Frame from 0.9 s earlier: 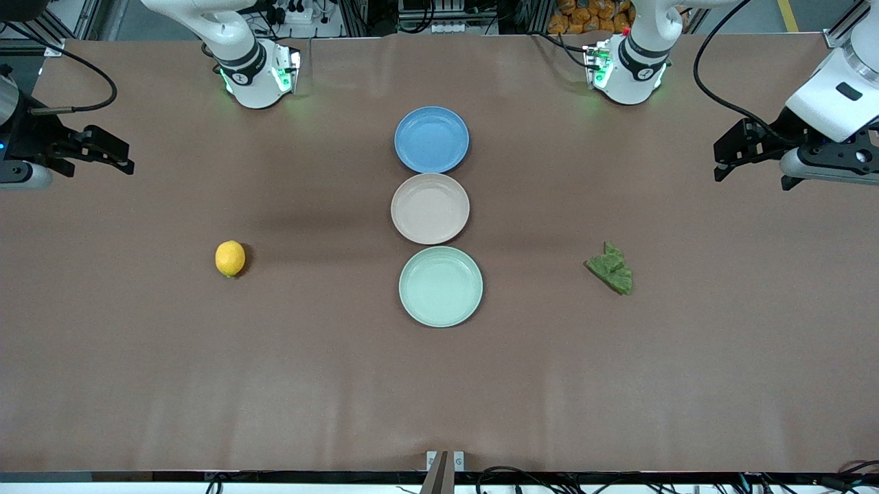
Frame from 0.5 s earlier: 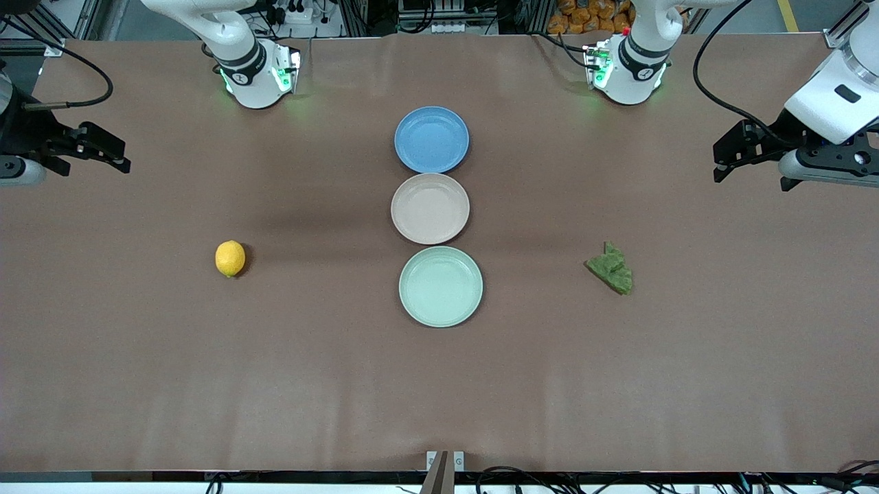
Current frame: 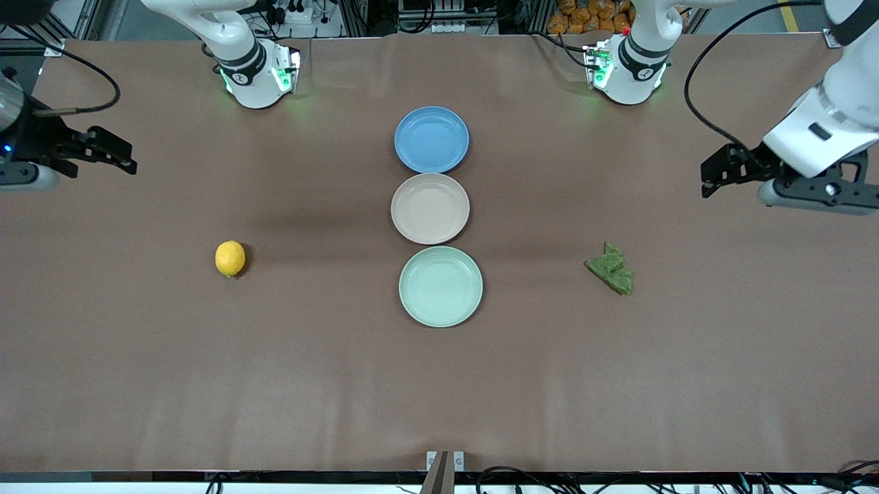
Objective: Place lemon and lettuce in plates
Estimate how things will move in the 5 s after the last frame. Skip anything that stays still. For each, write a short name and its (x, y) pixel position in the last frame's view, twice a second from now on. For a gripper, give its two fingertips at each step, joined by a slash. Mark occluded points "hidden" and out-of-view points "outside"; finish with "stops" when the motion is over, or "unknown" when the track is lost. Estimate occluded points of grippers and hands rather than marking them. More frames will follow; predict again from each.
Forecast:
yellow lemon: (231, 258) (231, 258) (231, 258) (231, 258) (230, 259) (230, 260) (233, 260) (275, 247) (352, 215) (392, 207) (415, 205)
green lettuce leaf: (610, 269) (610, 269) (610, 269) (610, 269) hidden hidden hidden (612, 269) (607, 270) hidden (551, 284)
robot's left gripper: (705, 194)/(764, 201) (670, 224)/(718, 221) (650, 247)/(693, 242) (623, 248)/(663, 243) (602, 254)/(639, 250) (595, 262)/(631, 259) (592, 266)/(627, 263) (587, 271)/(618, 269) (594, 275)/(608, 273) (593, 292)/(594, 292) (551, 291)/(552, 290)
robot's right gripper: (81, 173)/(135, 170) (141, 213)/(186, 210) (185, 246)/(224, 244) (202, 256)/(238, 254) (206, 260)/(241, 258) (214, 260)/(242, 259) (219, 258)/(244, 259) (263, 245)/(288, 252) (342, 209)/(366, 220) (386, 199)/(408, 212) (413, 194)/(433, 207)

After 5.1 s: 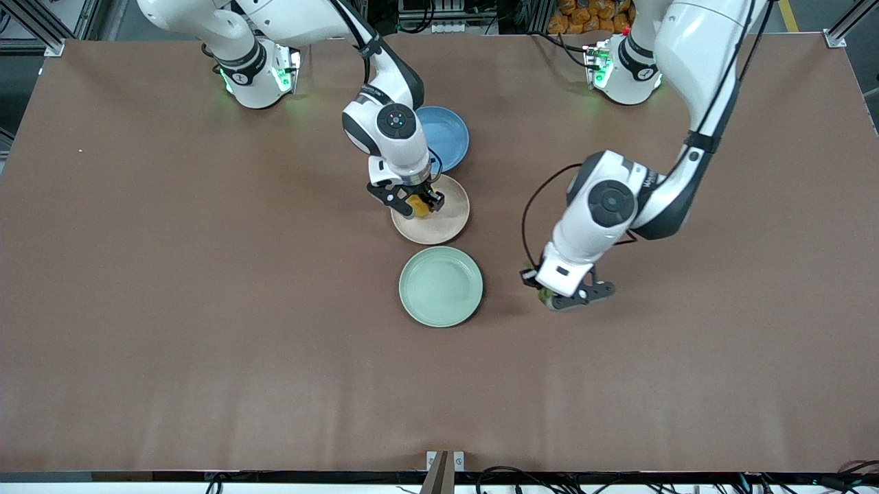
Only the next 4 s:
green lettuce leaf: (551, 284) hidden (456, 265) (454, 267) stops
robot's left gripper: (538, 286)/(540, 286) (474, 256)/(476, 256) (445, 254)/(460, 252) (464, 278)/(501, 269) (552, 308)/(590, 295) (620, 290)/(662, 279) (664, 236)/(715, 235) (704, 207)/(762, 205) (709, 175)/(768, 175)
robot's right gripper: (412, 195)/(432, 208) (394, 196)/(423, 214) (297, 191)/(336, 202) (189, 186)/(234, 192) (94, 178)/(145, 179) (12, 166)/(67, 168) outside/(57, 166) (7, 165)/(67, 164) (12, 165)/(73, 164)

